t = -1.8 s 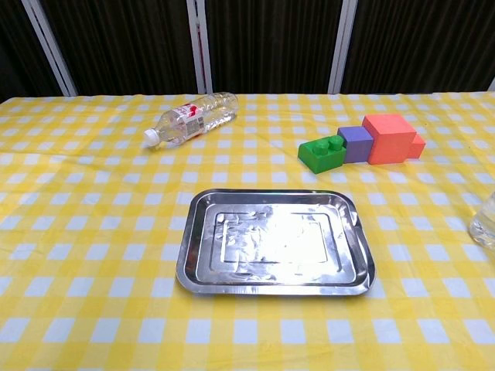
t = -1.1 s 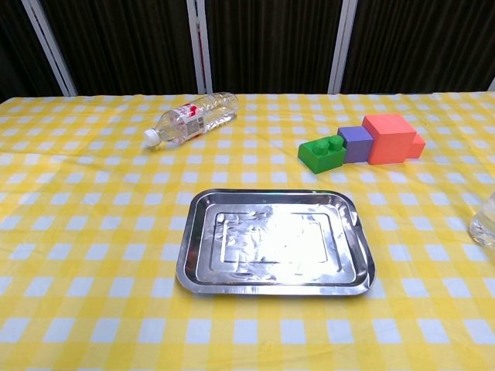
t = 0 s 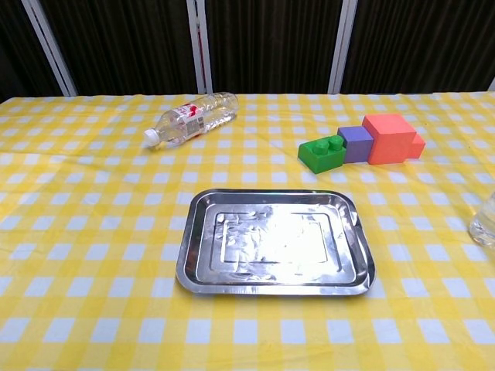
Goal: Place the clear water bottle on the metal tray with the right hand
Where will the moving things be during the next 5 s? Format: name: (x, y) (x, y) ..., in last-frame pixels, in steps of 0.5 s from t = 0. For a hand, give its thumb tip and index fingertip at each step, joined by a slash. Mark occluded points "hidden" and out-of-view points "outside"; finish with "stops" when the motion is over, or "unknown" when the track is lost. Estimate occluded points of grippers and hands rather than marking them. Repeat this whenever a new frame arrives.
clear water bottle with white cap: (486, 223) (486, 221) (485, 221) (484, 218) (481, 196) (460, 158) (412, 126) (372, 68) (384, 43) (400, 121) (402, 102)
right robot hand: outside outside outside outside outside (451, 187)/(438, 152) (388, 169)/(374, 134) (346, 101)/(335, 67) (364, 49)/(349, 17) (378, 162)/(364, 130) (380, 143)/(363, 110)

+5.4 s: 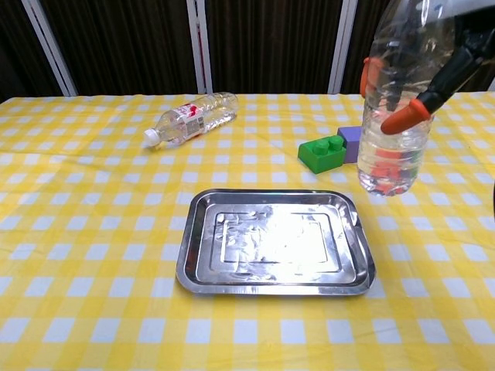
clear water bottle with white cap: (405, 87) (458, 99) (482, 122) (438, 116) (465, 112) (443, 136) (404, 167) (337, 170) (321, 157) (323, 166) (327, 179)
right robot hand: (382, 128)/(363, 94) (443, 123)/(426, 93) (488, 109)/(480, 78) (424, 144)/(403, 112) (460, 127)/(440, 98) (432, 160)/(413, 127) (381, 209)/(360, 171) (316, 213)/(302, 175) (299, 195)/(289, 160) (302, 199)/(294, 166) (306, 212)/(297, 178)

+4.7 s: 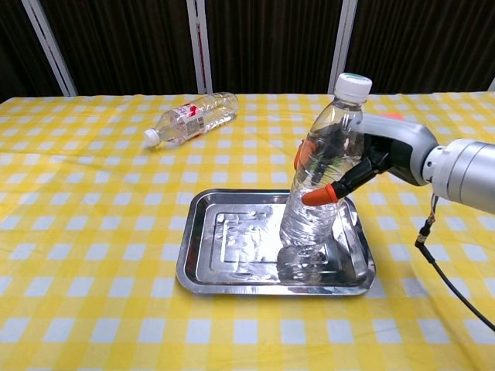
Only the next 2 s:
clear water bottle with white cap: (325, 167) (328, 186) (325, 192) stops
right robot hand: (303, 200)/(296, 167) (308, 220)/(298, 185) (313, 246)/(284, 185) (340, 234)/(310, 166) (454, 209)/(412, 139)

